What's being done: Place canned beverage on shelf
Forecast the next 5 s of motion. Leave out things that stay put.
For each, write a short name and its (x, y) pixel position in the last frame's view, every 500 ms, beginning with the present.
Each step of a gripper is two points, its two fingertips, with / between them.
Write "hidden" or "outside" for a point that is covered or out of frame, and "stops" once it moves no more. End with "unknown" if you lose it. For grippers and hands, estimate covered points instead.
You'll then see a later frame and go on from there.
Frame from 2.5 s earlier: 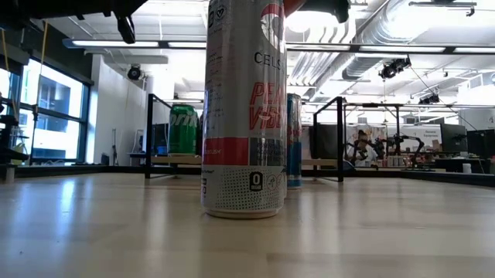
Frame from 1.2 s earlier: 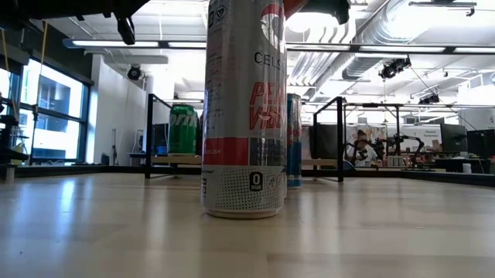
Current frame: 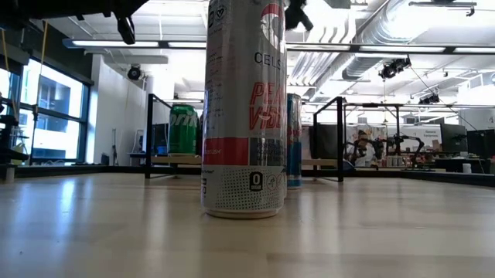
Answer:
robot's right gripper: (246, 18)/(261, 35) (234, 99)/(253, 105) (241, 115)/(263, 119) (239, 113)/(261, 118) (241, 103)/(262, 108) (258, 82)/(274, 86) (263, 67)/(285, 81) (243, 88)/(272, 95) (238, 105)/(267, 110) (234, 112)/(263, 117) (236, 115)/(258, 118)

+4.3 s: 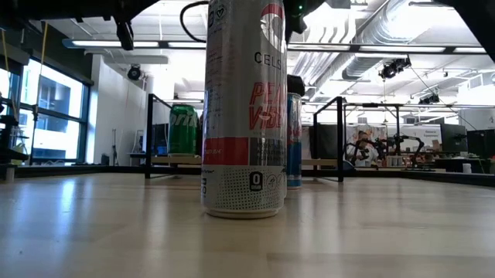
robot's right gripper: (235, 109)/(264, 114) (233, 113)/(261, 117) (241, 118)/(255, 118) (251, 122)/(254, 121) (279, 96)/(287, 101) (245, 53)/(262, 80) (212, 16)/(231, 50) (237, 60)/(265, 77) (221, 91)/(253, 95) (224, 101)/(254, 104) (225, 105)/(254, 108)

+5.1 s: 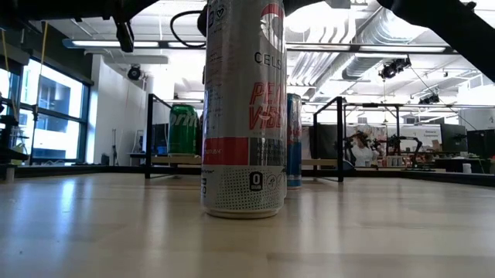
robot's right gripper: (226, 106)/(255, 109) (223, 124)/(253, 127) (226, 124)/(254, 125) (229, 125)/(251, 123) (235, 117)/(252, 113) (238, 87)/(251, 97) (231, 103)/(241, 107) (235, 111)/(245, 113) (238, 120)/(249, 122) stops

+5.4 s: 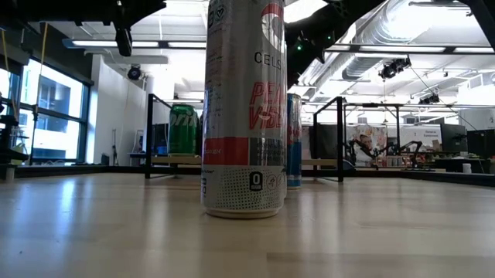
robot's right gripper: (239, 121)/(251, 124) (244, 125)/(260, 126) (265, 124)/(273, 125) (284, 125)/(290, 132) (277, 115)/(294, 132) (265, 104)/(287, 127) (246, 78)/(273, 95) (221, 85)/(258, 100) (224, 113)/(260, 122) (227, 120)/(262, 125) (230, 121)/(264, 126)

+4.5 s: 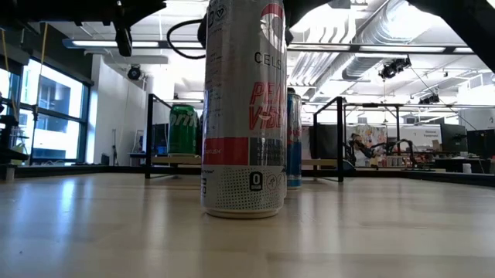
robot's right gripper: (227, 120)/(262, 125) (230, 121)/(264, 126) (226, 120)/(258, 125) (229, 125)/(253, 127) (236, 117)/(253, 115) (239, 103)/(253, 109) (237, 114)/(253, 119) (235, 120)/(252, 125) (239, 122)/(258, 127) stops

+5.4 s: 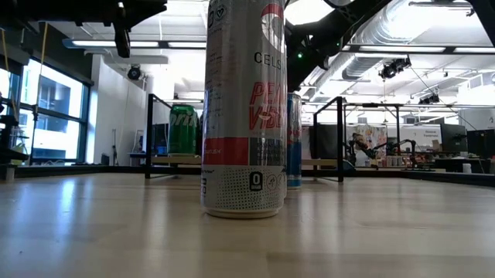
robot's left gripper: (167, 7)/(167, 7) (167, 7)/(167, 7) (167, 7)/(167, 7) (167, 7)/(167, 7) (167, 7)/(167, 7) (167, 8)/(167, 8) (167, 10)/(167, 10) (167, 11)/(167, 11) (168, 20)/(168, 20) stops
robot's right gripper: (235, 120)/(257, 128) (238, 121)/(260, 129) (270, 126)/(287, 129) (274, 128)/(290, 130) (281, 127)/(282, 127) (274, 132)/(274, 132) (256, 133)/(256, 133) (240, 127)/(240, 127) (246, 116)/(246, 116) (229, 116)/(229, 116) (233, 130)/(233, 130)

